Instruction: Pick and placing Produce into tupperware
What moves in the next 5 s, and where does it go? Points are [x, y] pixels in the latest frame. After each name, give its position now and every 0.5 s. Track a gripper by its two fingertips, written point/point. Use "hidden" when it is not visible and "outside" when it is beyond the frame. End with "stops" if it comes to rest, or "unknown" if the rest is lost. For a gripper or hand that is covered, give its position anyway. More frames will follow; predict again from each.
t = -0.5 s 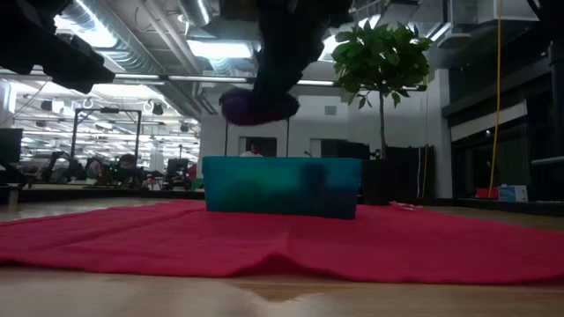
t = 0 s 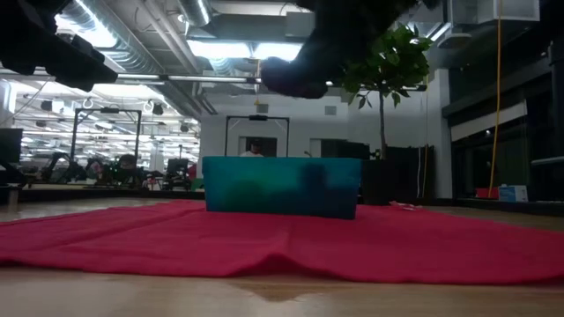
purple eggplant: [293, 78] [321, 74] [349, 70] [347, 84] [335, 97] [321, 111] [321, 134] [314, 158] [308, 159] hidden hidden
robot's left gripper: [115, 76]/[92, 65] [121, 76]/[101, 65] [125, 76]/[108, 66] [128, 76]/[113, 67] [128, 76]/[114, 67] [127, 79]/[113, 71] [127, 79]/[113, 71] [127, 80]/[113, 72] [127, 82]/[112, 74] [126, 82]/[112, 74] [108, 45]/[78, 32]
robot's right gripper: [285, 87]/[284, 95] [318, 77]/[316, 86] [339, 69]/[336, 78] [335, 88]/[337, 95] [321, 104]/[323, 109] [315, 109]/[316, 112] [315, 142]/[317, 144] [309, 168]/[311, 167] [301, 168]/[303, 166] [299, 157]/[303, 156] [316, 88]/[315, 100]

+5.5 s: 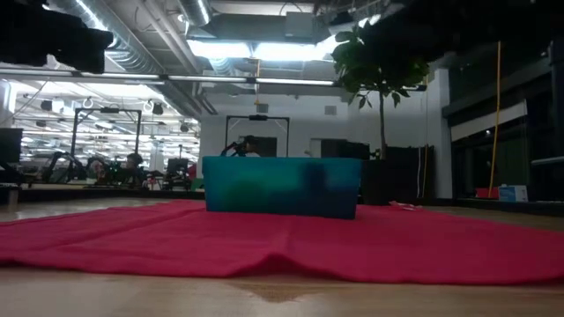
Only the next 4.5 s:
robot's left gripper: [110, 37]/[81, 25] [131, 54]/[110, 45] [140, 71]/[121, 64] [142, 77]/[124, 70] stops
robot's right gripper: [360, 36]/[349, 54] [389, 43]/[376, 59] [433, 59]/[417, 71] [432, 77]/[420, 85] [432, 78]/[420, 86] [452, 74]/[442, 84] stops

